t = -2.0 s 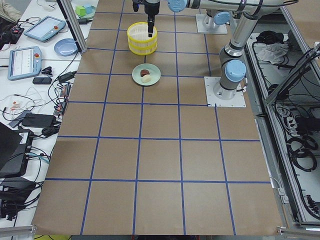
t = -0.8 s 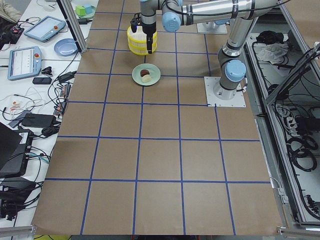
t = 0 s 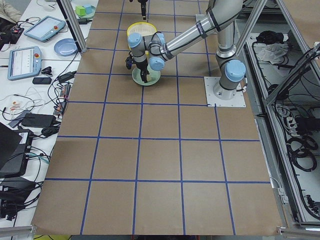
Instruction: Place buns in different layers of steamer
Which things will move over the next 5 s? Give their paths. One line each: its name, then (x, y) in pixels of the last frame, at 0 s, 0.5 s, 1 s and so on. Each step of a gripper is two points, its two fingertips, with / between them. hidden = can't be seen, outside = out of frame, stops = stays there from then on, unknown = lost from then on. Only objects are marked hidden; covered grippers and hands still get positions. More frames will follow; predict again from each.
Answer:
white bun: (147, 78) (147, 78) (145, 73) (142, 68) (140, 62) (143, 52) (146, 42) (144, 38) (140, 40) hidden hidden
yellow steamer layer: (142, 35) (142, 35) (142, 32) (142, 28) (142, 25) (142, 21) (143, 17) (143, 16) (142, 19) (141, 28) (143, 32)
robot's left gripper: (146, 82)/(147, 73) (145, 83)/(146, 75) (145, 81)/(145, 79) (141, 76)/(141, 76) (138, 62)/(138, 61) (142, 45)/(142, 44) (146, 36)/(146, 35) (149, 38)/(148, 35) (143, 42)/(143, 34) (136, 65)/(137, 56) (140, 76)/(141, 67)
robot's right gripper: (146, 20)/(146, 13) (145, 28)/(146, 22) (146, 27)/(146, 25) (146, 25)/(146, 24) (144, 18)/(144, 17) (143, 9)/(143, 9) (144, 7)/(144, 6) (144, 7)/(144, 7) (144, 8)/(144, 8) (144, 18)/(144, 17) (146, 25)/(146, 24)

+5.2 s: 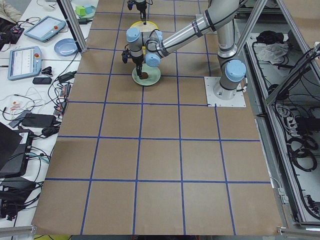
brown bun: (143, 76) (143, 74) (142, 73) (142, 62) (142, 47) (142, 32) (144, 32) (143, 35) stops
robot's left gripper: (141, 77)/(141, 67) (142, 78)/(143, 70) (142, 74)/(142, 73) (137, 65)/(137, 64) (137, 45)/(137, 44) (141, 32)/(141, 31) (145, 34)/(144, 32) (145, 35)/(142, 26) (140, 36)/(138, 26) (144, 39)/(144, 29) (149, 37)/(149, 27)
robot's right gripper: (146, 25)/(146, 25) (146, 25)/(146, 25) (147, 26)/(147, 25) (146, 26)/(146, 22) (145, 11)/(146, 5) outside stops

